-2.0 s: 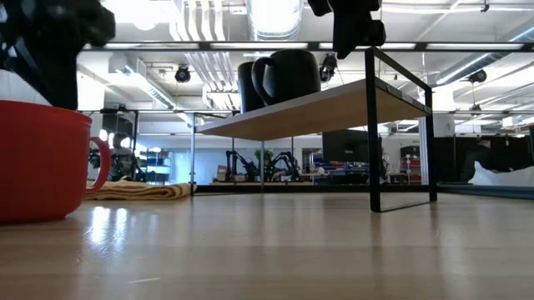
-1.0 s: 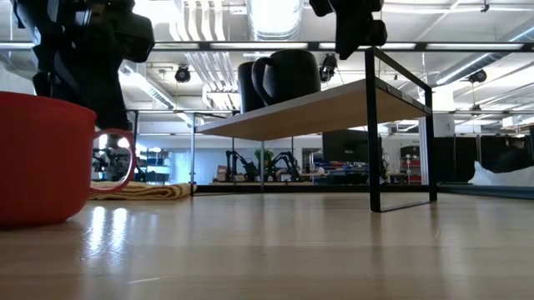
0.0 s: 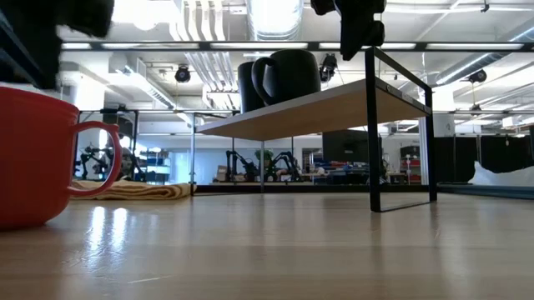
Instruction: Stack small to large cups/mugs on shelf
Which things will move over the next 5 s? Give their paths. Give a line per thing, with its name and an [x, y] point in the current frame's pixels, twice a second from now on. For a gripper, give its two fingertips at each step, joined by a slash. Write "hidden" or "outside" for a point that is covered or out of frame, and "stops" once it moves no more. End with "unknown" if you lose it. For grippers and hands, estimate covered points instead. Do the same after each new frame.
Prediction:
red mug: [28, 158] [28, 158] [28, 158] [46, 159] [51, 160] [54, 160] [55, 160] [56, 160] [71, 161] [87, 162] [99, 163]
robot's left gripper: [51, 85]/[53, 75] outside outside outside [36, 162]/[45, 156] outside/[2, 130] outside outside outside/[2, 157] [51, 170]/[56, 164] [24, 156]/[27, 150]
robot's right gripper: [345, 57]/[346, 61] [343, 61]/[344, 65] [342, 62]/[344, 65] [366, 44]/[366, 49] outside outside outside [143, 49]/[143, 50] [132, 103]/[132, 103] [132, 105]/[132, 105] [156, 105]/[157, 105]

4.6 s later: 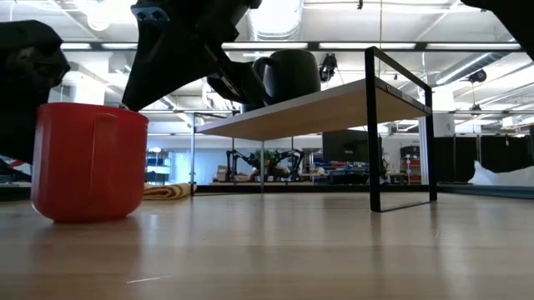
red mug: [90, 163] [102, 163] [113, 162] [122, 161] [130, 160] [135, 157] [141, 161] [143, 163] [143, 163] [143, 163] [155, 164]
robot's left gripper: [59, 168]/[64, 163] [27, 146]/[31, 138] [65, 155]/[69, 149] [109, 146]/[112, 140] [130, 143]/[134, 139] [140, 144]/[142, 140] [145, 142]/[148, 138] [122, 123]/[124, 117] [18, 96]/[15, 85] [67, 149]/[67, 149] [108, 151]/[108, 151]
robot's right gripper: [132, 104]/[132, 105] [160, 105]/[160, 105] [160, 120]/[160, 120] [152, 125]/[152, 125] [149, 122]/[149, 122] [148, 115]/[148, 115] [149, 111]/[157, 117] [152, 73]/[171, 90] [177, 71]/[177, 72] [185, 94]/[185, 94] [192, 109]/[192, 109]

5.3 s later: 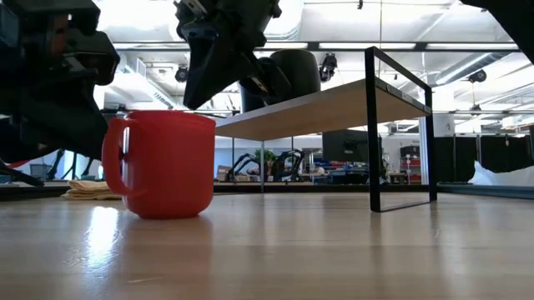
red mug: [164, 164] [169, 165] [172, 165] [182, 164] [192, 163] [194, 163] [194, 163] [196, 162] [201, 154] [207, 146] [223, 119]
robot's left gripper: [115, 158]/[115, 158] [131, 164]/[131, 164] [154, 155]/[154, 155] [171, 145]/[171, 145] [183, 136]/[183, 136] [175, 96]/[175, 96] [166, 84]/[172, 58] [188, 107]/[198, 88] [183, 139]/[194, 125] [190, 153]/[198, 144] [213, 137]/[213, 137]
robot's right gripper: [191, 105]/[191, 105] [187, 98]/[187, 98] [185, 83]/[185, 83] [192, 48]/[192, 48] [204, 20]/[204, 20] outside outside outside [356, 4]/[366, 9] [359, 11]/[370, 15] [381, 22]/[388, 24]

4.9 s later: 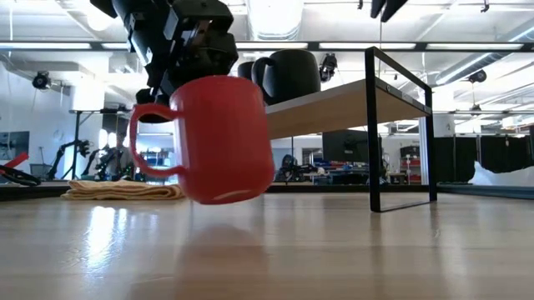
red mug: [212, 139] [266, 40] [308, 8] [338, 20] [346, 30] [346, 42] [346, 47] [347, 47] [349, 49] [348, 54] [348, 59]
robot's left gripper: [212, 140]/[212, 139] [253, 33]/[253, 33] [282, 20]/[282, 20] [319, 20]/[319, 20] [328, 37]/[328, 37] [328, 40]/[330, 39] [328, 43]/[330, 42] [332, 43]/[333, 41] [332, 46]/[335, 43] [330, 48]/[337, 41] [325, 33]/[332, 26]
robot's right gripper: [374, 19]/[382, 22] [418, 50]/[423, 51] [422, 47]/[427, 50] [421, 33]/[426, 37] [406, 16]/[411, 21] [394, 11]/[398, 17] [391, 17]/[395, 23] [390, 18]/[394, 23] [390, 18]/[395, 24] stops

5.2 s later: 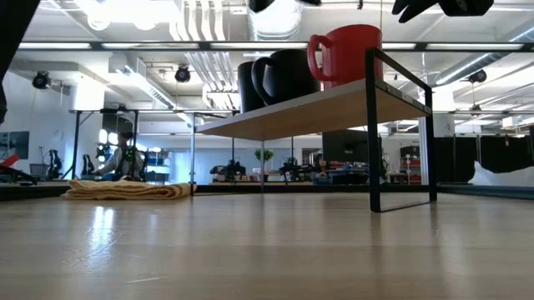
robot's left gripper: [319, 4]/outside [298, 24]/[304, 16] [317, 20]/[324, 11] [324, 38]/[331, 30] [328, 35]/[335, 27] [304, 13]/[310, 5] [271, 6]/outside [264, 2]/outside outside outside outside
robot's right gripper: [395, 18]/[399, 23] [392, 19]/[397, 24] [392, 20]/[397, 25] [391, 20]/[396, 25] [392, 22]/[397, 27] [397, 24]/[402, 29] [391, 44]/[397, 48] [381, 48]/[387, 52] [380, 50]/[385, 54] outside outside

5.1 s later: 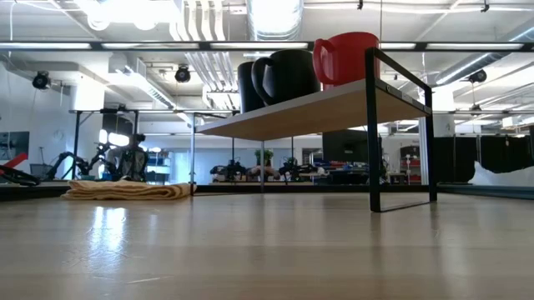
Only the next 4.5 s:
robot's left gripper: outside outside outside [114, 5]/outside [114, 82]/[109, 72] [117, 99]/[113, 90] [121, 112]/[118, 104] [121, 120]/[118, 112] stops
robot's right gripper: outside outside outside outside [424, 50]/[422, 56] [426, 49]/[422, 56] [448, 55]/[441, 61] [435, 85]/[431, 90] stops

